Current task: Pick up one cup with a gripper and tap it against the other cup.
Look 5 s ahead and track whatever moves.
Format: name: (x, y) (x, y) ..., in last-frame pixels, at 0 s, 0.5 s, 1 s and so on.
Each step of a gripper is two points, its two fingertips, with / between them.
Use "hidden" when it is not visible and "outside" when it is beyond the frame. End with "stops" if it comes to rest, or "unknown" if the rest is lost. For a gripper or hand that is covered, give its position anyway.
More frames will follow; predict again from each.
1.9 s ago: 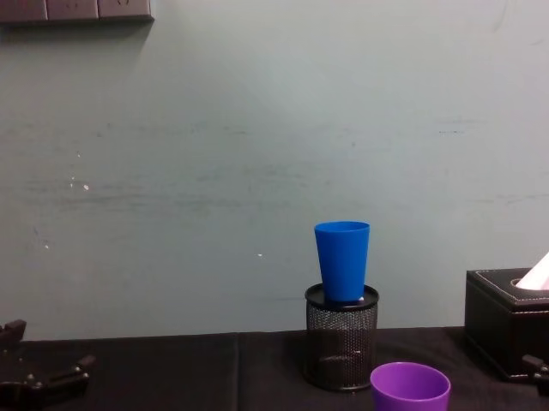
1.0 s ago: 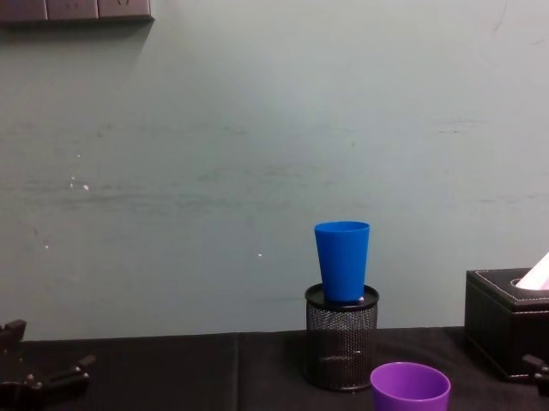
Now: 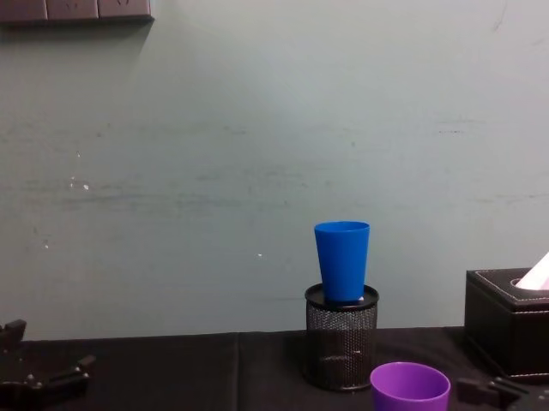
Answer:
purple plastic cup: (411, 404) (411, 404) (411, 403) (411, 393) (418, 351) (421, 325) stops
right gripper: (400, 409)/(461, 390) (375, 409)/(436, 388) (371, 409)/(423, 384) (365, 390)/(418, 369) (370, 327)/(425, 310) (371, 299)/(428, 283) (369, 294)/(427, 279) stops

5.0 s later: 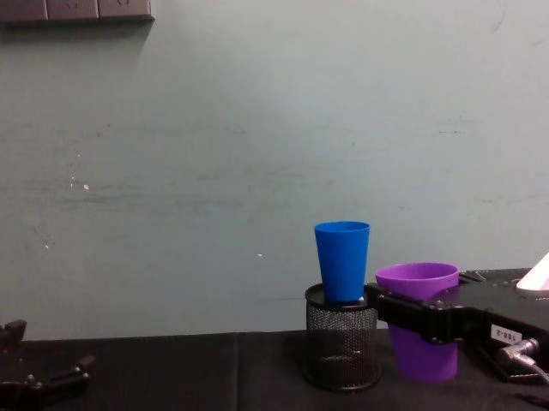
purple plastic cup: (420, 322) (420, 322) (420, 322) (420, 322) (420, 322) (420, 322) (420, 322) (420, 322) (420, 322) (416, 310) (390, 289)
right gripper: (367, 295)/(425, 279) (367, 295)/(425, 279) (367, 295)/(425, 279) (367, 295)/(425, 279) (367, 295)/(425, 279) (367, 295)/(425, 279) (367, 295)/(425, 279) (367, 295)/(425, 279) (367, 295)/(425, 279) (366, 284)/(422, 269) (346, 265)/(395, 254)

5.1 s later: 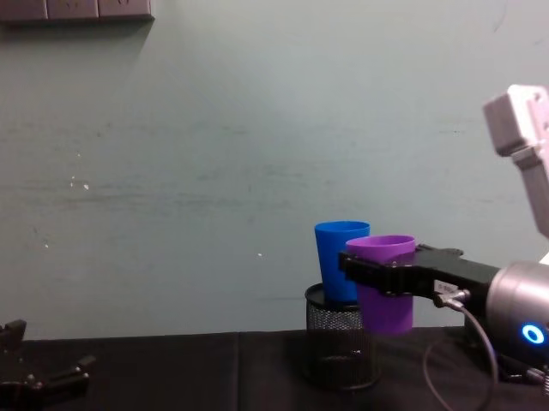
purple plastic cup: (383, 284) (367, 279) (364, 275) stops
right gripper: (341, 261)/(389, 251) (329, 258)/(371, 249) (327, 254)/(370, 246) stops

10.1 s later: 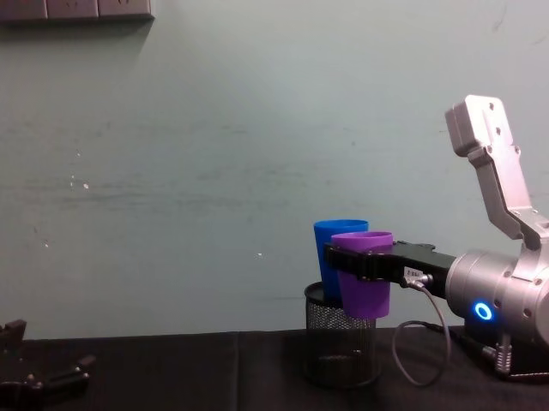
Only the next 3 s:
purple plastic cup: (363, 274) (378, 290) (395, 349) (408, 399) (408, 407) stops
right gripper: (326, 253)/(369, 246) (337, 265)/(384, 256) (351, 332)/(402, 317) (360, 388)/(418, 369) (366, 368)/(432, 348) (424, 320)/(490, 301) (486, 319)/(547, 299)

